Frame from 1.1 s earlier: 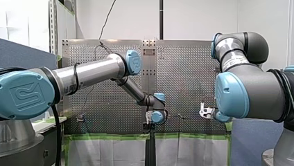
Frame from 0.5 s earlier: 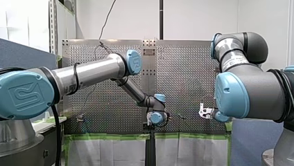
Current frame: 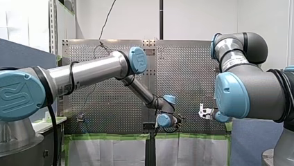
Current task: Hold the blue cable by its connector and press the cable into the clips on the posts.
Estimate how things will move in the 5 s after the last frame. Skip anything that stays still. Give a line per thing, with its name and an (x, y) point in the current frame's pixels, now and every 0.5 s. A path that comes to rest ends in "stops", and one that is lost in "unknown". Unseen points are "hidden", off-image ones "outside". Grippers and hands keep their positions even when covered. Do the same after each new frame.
blue cable: (175, 120) (176, 121) (177, 120) (177, 120) (177, 120) (178, 119) (177, 117) (173, 113) (169, 110) (164, 106) (160, 105)
robot's left gripper: (179, 123) (180, 121) (181, 119) (181, 121) (182, 119) (182, 118) (182, 115) (175, 102) (167, 99) (164, 94) (160, 88)

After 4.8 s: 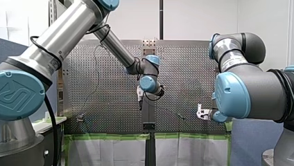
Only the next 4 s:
blue cable: (162, 105) (158, 104) (155, 103) (152, 102) (149, 101) (151, 104) (154, 108) stops
robot's left gripper: (161, 91) (158, 84) (154, 75) (148, 68) (140, 66) (135, 84) (133, 90) stops
robot's right gripper: (206, 113) (206, 114) (206, 114) (208, 114) (207, 108) (200, 98) (200, 95) stops

